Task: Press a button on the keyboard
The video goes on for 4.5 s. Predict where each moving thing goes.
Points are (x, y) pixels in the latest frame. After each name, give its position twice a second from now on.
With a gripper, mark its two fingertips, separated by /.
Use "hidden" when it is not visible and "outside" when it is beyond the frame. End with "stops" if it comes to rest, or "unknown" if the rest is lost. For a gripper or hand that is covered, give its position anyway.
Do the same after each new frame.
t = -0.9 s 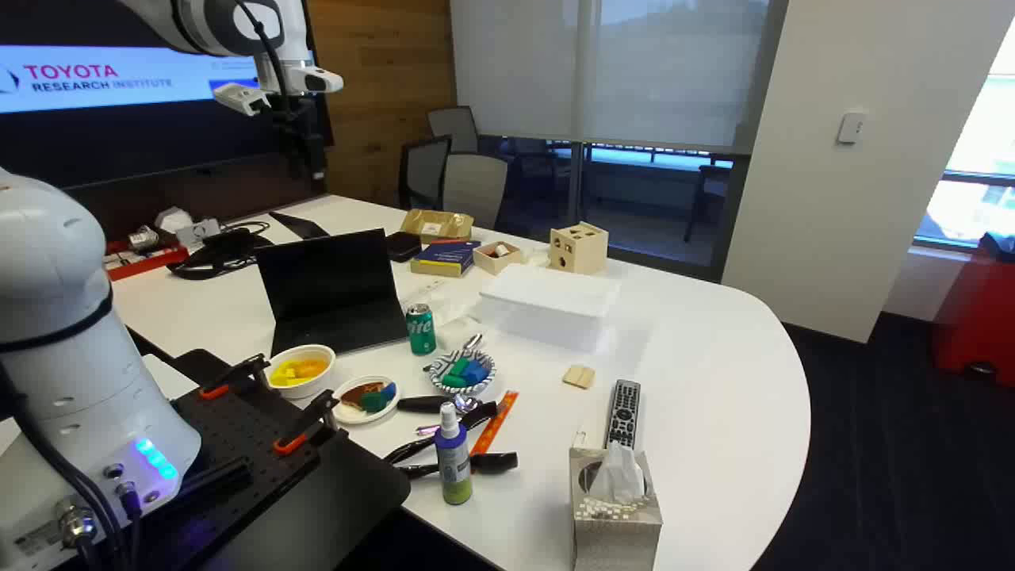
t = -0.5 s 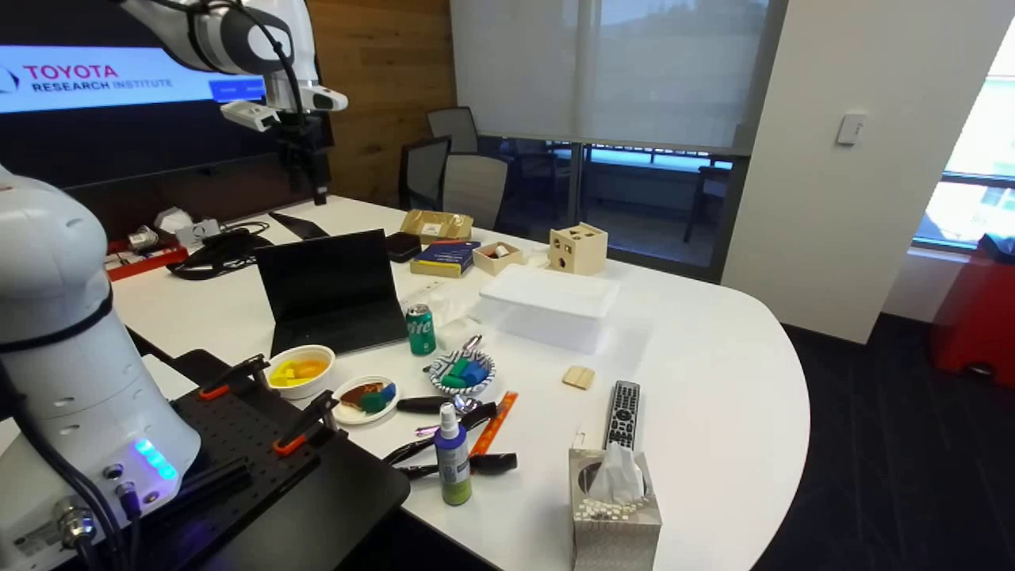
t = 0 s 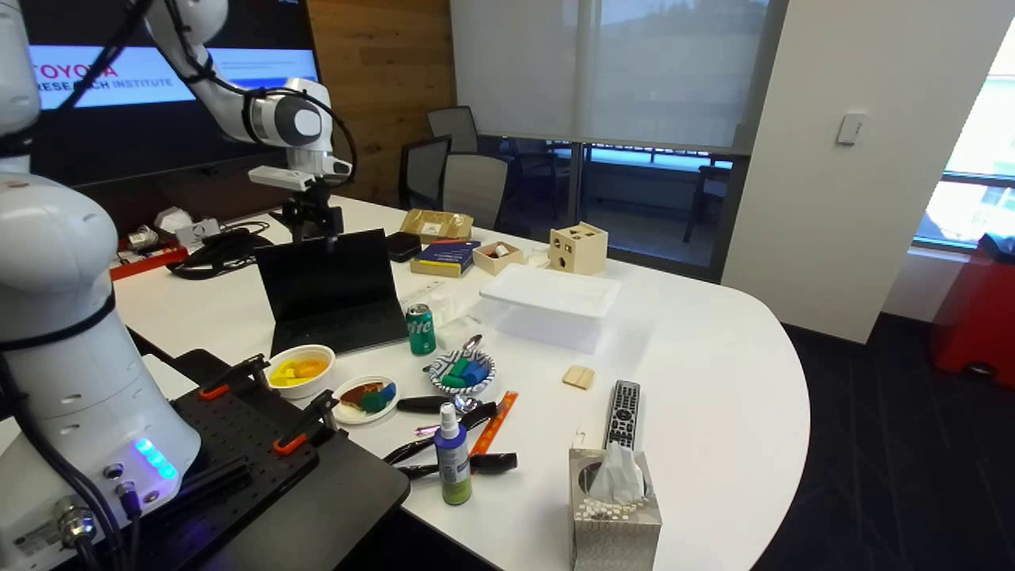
gripper: (329, 250)/(299, 243) (347, 276)/(319, 272) (354, 292)/(343, 290) (350, 304)/(350, 304) (349, 313)/(349, 313) (350, 321)/(350, 321) (351, 322)/(351, 321) (352, 318)/(352, 318) (350, 302)/(344, 299) (352, 283)/(340, 274)

